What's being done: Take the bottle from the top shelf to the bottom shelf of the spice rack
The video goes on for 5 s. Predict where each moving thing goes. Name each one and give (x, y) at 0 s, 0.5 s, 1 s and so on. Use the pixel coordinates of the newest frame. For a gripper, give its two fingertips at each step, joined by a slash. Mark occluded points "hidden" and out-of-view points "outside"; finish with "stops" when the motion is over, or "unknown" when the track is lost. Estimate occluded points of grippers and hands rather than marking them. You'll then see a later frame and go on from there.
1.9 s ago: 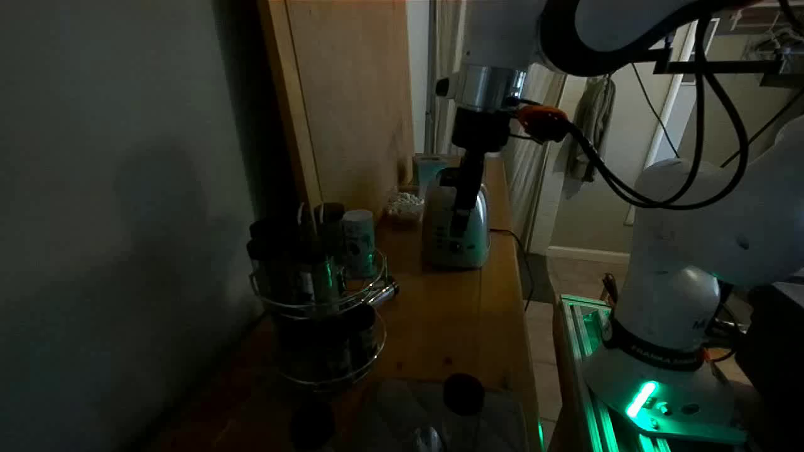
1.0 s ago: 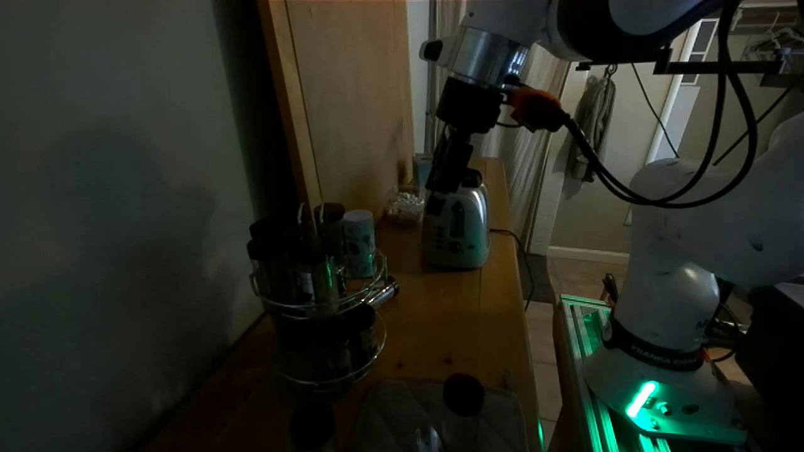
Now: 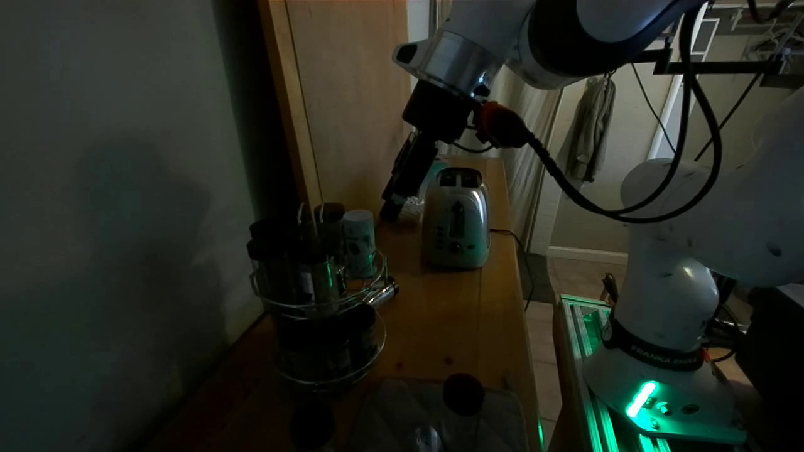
white spice bottle: (359, 244) (359, 244) (357, 245) (354, 233) (359, 205) (377, 212) (383, 218) (397, 232) (409, 258) (402, 272) (395, 276)
gripper: (388, 200)/(386, 218) (373, 207)/(369, 225) (358, 221)/(354, 233) (354, 213)/(350, 222) (367, 183)/(357, 187) (384, 190)/(370, 188) (391, 199)/(378, 198) (406, 217)/(391, 216) (421, 246)/(402, 242) (414, 261)/(393, 253) (410, 269)/(388, 260)

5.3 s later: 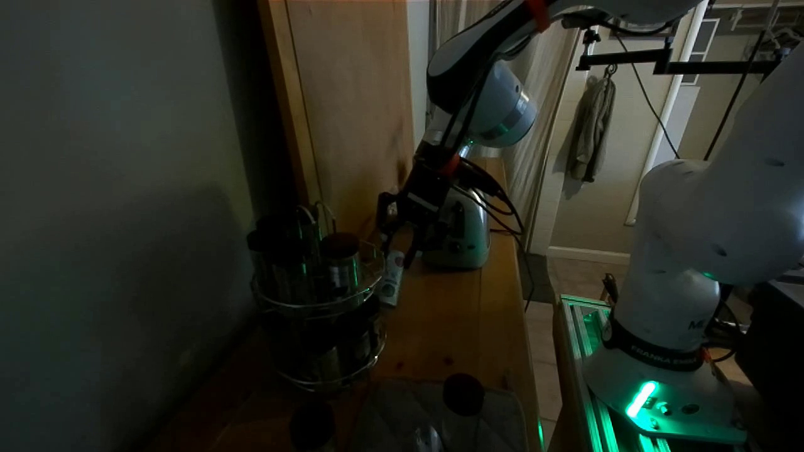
white spice bottle: (392, 277) (385, 279) (384, 279) (377, 278) (374, 280) (371, 283) (366, 293) stops
gripper: (405, 268)/(384, 258) (398, 270)/(377, 259) (398, 269)/(377, 259) (394, 270)/(373, 259) (390, 271)/(369, 259) (392, 275)/(366, 261) (402, 274)/(360, 251) (404, 279)/(363, 257) (393, 284)/(375, 274) (388, 293)/(388, 292) (379, 288)/(378, 288)

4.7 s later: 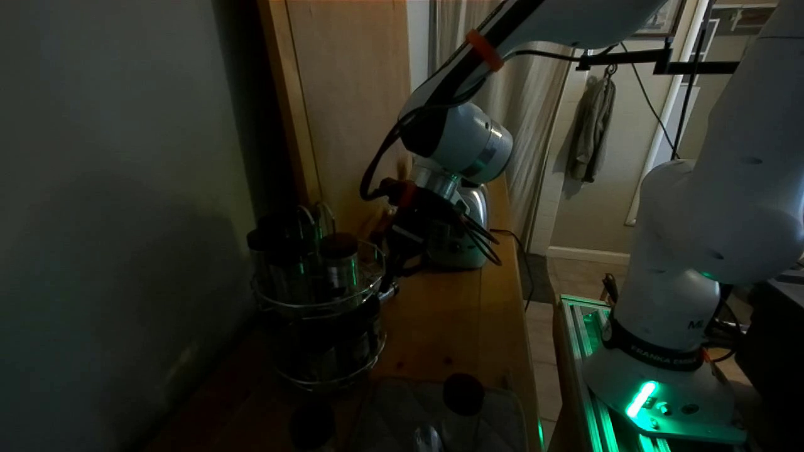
gripper: (385, 292)/(384, 292) (375, 286)/(375, 286) (362, 277)/(362, 276) (350, 265)/(350, 264) (354, 270)/(353, 270) (367, 280)/(366, 279) (368, 283)/(367, 283) (368, 285)/(367, 285) (367, 274)/(361, 270) (380, 276)/(351, 258) (392, 284)/(351, 260)

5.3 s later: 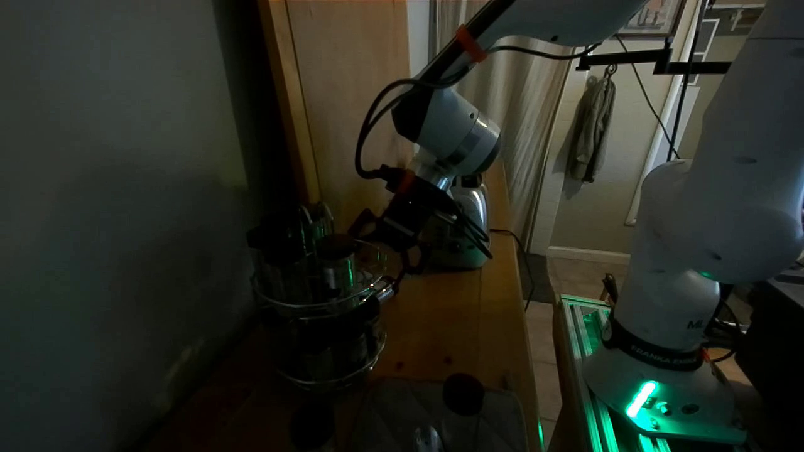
gripper: (394, 290)/(353, 267) (392, 294)/(350, 273) (389, 295)/(348, 276) (374, 298)/(354, 289) (372, 297)/(353, 289) (368, 286)/(350, 277) (366, 282)/(346, 273) (377, 278)/(335, 260) (376, 278)/(342, 264) (366, 280)/(355, 275) (361, 282)/(361, 282)

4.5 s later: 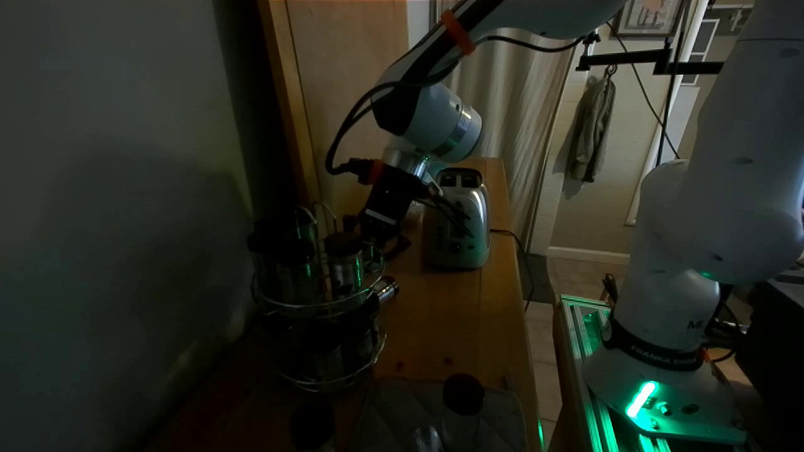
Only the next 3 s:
gripper: (366, 280)/(356, 276) (361, 282)/(360, 282) (355, 277)/(355, 277) (352, 271)/(351, 271) (364, 268)/(342, 257) (390, 250)/(349, 230) (407, 218)/(365, 196)

